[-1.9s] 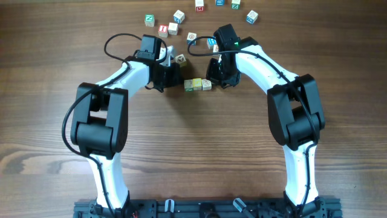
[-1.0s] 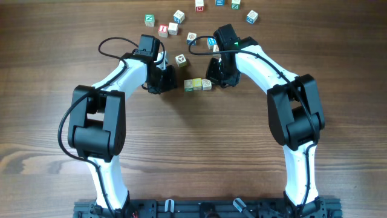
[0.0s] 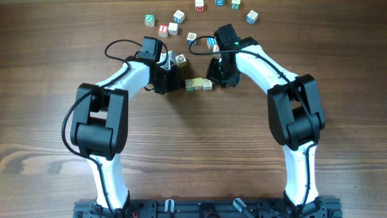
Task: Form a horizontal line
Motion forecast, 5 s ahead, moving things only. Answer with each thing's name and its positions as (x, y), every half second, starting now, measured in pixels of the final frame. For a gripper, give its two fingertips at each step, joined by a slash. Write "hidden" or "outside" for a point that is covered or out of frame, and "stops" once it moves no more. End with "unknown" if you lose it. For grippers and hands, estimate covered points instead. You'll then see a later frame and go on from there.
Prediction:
robot's left gripper: (184, 86)/(184, 86) (184, 86)/(184, 86) (184, 86)/(184, 86) (183, 86)/(183, 86) (176, 86)/(176, 86) (164, 83)/(164, 83) (164, 83)/(164, 83) (164, 83)/(164, 83) (164, 83)/(164, 83) (164, 83)/(164, 83) (169, 80)/(169, 79)
robot's right gripper: (214, 83)/(214, 83) (214, 83)/(215, 83) (215, 84)/(215, 84) (217, 81)/(217, 81) (220, 62)/(220, 62) (200, 61)/(200, 61) (200, 71)/(200, 71) stops

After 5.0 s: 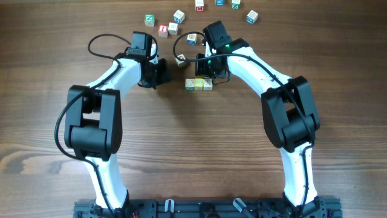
robot's left gripper: (169, 80)/(169, 79) (182, 87)/(182, 87) (183, 87)/(183, 87) (184, 87)/(184, 87) stops
robot's right gripper: (200, 73)/(200, 73) (200, 73)/(200, 73) (199, 76)/(199, 76) (198, 75)/(199, 75) (198, 76)/(198, 76) (197, 76)/(197, 76) (209, 72)/(210, 72) (213, 78)/(213, 78) (213, 77)/(213, 77) (209, 79)/(209, 79) (222, 83)/(222, 83)

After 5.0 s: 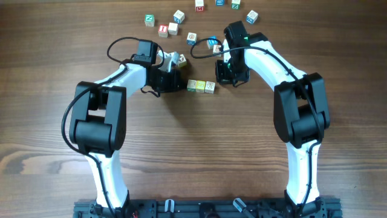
robot's left gripper: (186, 87)/(187, 87) (186, 87)/(187, 87) (187, 87)/(187, 87) (187, 87)/(187, 87) (183, 87)/(183, 87) (166, 82)/(166, 82) (180, 86)/(180, 86) stops
robot's right gripper: (222, 83)/(222, 83) (217, 85)/(218, 85) (215, 83)/(215, 83) (216, 83)/(216, 83) (214, 82)/(224, 82) (211, 73)/(225, 70) (222, 76)/(224, 76) (216, 81)/(217, 81) (213, 85)/(213, 85) stops

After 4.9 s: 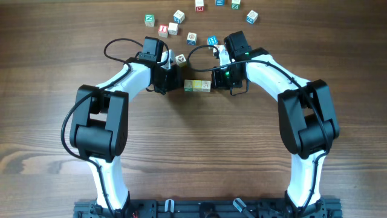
robot's left gripper: (182, 85)/(182, 85) (182, 85)/(182, 85) (182, 86)/(182, 86) (181, 86)/(182, 85) (169, 85)/(169, 85) (152, 85)/(152, 85) (129, 86)/(129, 85) stops
robot's right gripper: (213, 86)/(213, 86) (212, 85)/(212, 85) (212, 84)/(212, 84) (218, 86)/(219, 86) (221, 83)/(225, 83) (214, 77)/(215, 77) (191, 99)/(191, 99) (188, 98)/(188, 98) (189, 97)/(189, 97) (190, 94)/(190, 94) (190, 92)/(190, 92)

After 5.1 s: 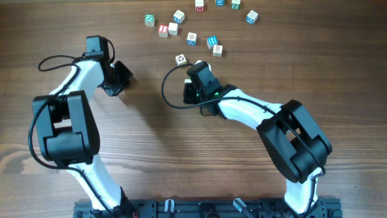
robot's left gripper: (128, 86)/(128, 86) (128, 86)/(128, 86) (128, 86)/(128, 86) (128, 86)/(128, 86) (138, 83)/(139, 83) (179, 86)/(179, 86) (183, 85)/(183, 85) stops
robot's right gripper: (190, 91)/(190, 91) (190, 93)/(190, 93) (189, 76)/(189, 76) (194, 65)/(195, 65) (208, 73)/(208, 73) (226, 77)/(226, 77) (217, 77)/(217, 77) (216, 79)/(216, 79) stops

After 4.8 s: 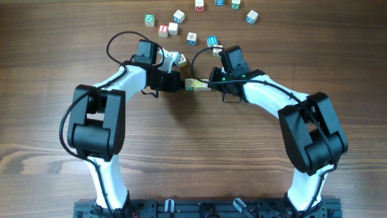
robot's left gripper: (184, 85)/(184, 85) (184, 86)/(185, 86) (183, 86)/(186, 86) (181, 86)/(184, 86) (179, 83)/(183, 84) (178, 82)/(178, 82) (165, 78)/(165, 78) (173, 83)/(173, 83) (180, 86)/(180, 86) (184, 86)/(184, 86) (184, 86)/(184, 86)

